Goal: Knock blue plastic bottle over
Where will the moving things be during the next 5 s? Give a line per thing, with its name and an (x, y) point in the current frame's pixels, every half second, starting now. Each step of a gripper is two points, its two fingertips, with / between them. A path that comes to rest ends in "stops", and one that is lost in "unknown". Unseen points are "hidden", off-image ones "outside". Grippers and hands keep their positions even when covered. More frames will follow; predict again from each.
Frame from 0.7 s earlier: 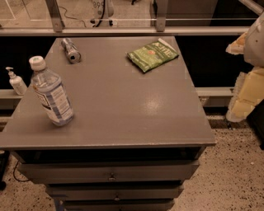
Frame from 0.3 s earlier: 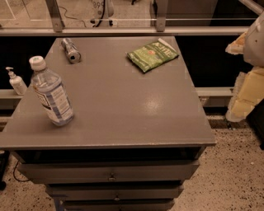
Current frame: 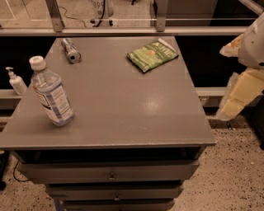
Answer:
robot gripper with yellow fingers: (221, 117)/(221, 52) (180, 113)/(187, 57) (159, 111)/(170, 59) (147, 110)/(160, 59) (134, 108)/(150, 59) (116, 113)/(134, 66) (92, 108)/(112, 64) (72, 109)/(91, 64) (51, 110)/(71, 65) (40, 108)/(58, 72) (37, 103)/(53, 80)

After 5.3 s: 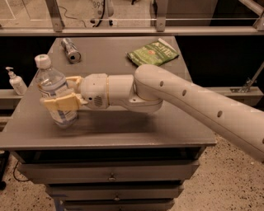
clear plastic bottle with blue label: (56, 93) (69, 77) (85, 57) (103, 63) (120, 69) (114, 80) (107, 90) (104, 89) (101, 89) stops
robot gripper with yellow fingers: (42, 102)/(57, 80) (58, 88)/(70, 67) (78, 71)/(84, 51) (97, 75)/(100, 57) (117, 79)/(117, 63) (111, 90)/(112, 72) (106, 101)/(107, 81) (105, 106)/(104, 77) (103, 110)/(100, 73) (106, 113)/(106, 73) (115, 113)/(117, 70)

